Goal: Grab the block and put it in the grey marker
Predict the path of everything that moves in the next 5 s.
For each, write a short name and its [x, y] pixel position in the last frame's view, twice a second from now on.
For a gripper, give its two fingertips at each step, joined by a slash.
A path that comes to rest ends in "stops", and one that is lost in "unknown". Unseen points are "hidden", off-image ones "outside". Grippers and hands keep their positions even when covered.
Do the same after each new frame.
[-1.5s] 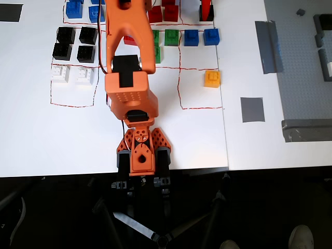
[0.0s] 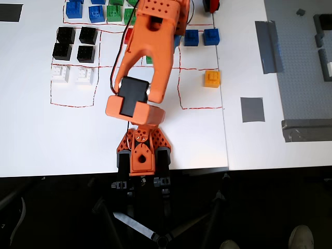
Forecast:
orange block: [212, 79] [212, 79] [212, 79] [212, 79] hidden hidden [214, 78] [216, 70] [228, 66] [250, 88] [254, 105]
orange arm's gripper: [173, 47]/[158, 42] [192, 61]/[180, 52] [211, 75]/[201, 62] [213, 82]/[204, 69] [215, 86]/[206, 73] [209, 90]/[205, 76] [208, 82]/[213, 72] [210, 74]/[215, 63] [225, 71]/[230, 60] [250, 94]/[253, 83] [254, 113]/[256, 100]

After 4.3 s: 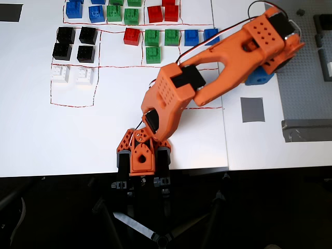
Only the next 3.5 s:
orange block: [248, 77] [254, 105] hidden hidden hidden [253, 109] stops
orange arm's gripper: [247, 83]/[250, 72] [255, 112]/[257, 99] [252, 115]/[255, 102] [247, 114]/[249, 100] [231, 94]/[232, 80] [216, 74]/[215, 61] [173, 60]/[170, 47] [148, 54]/[145, 42]

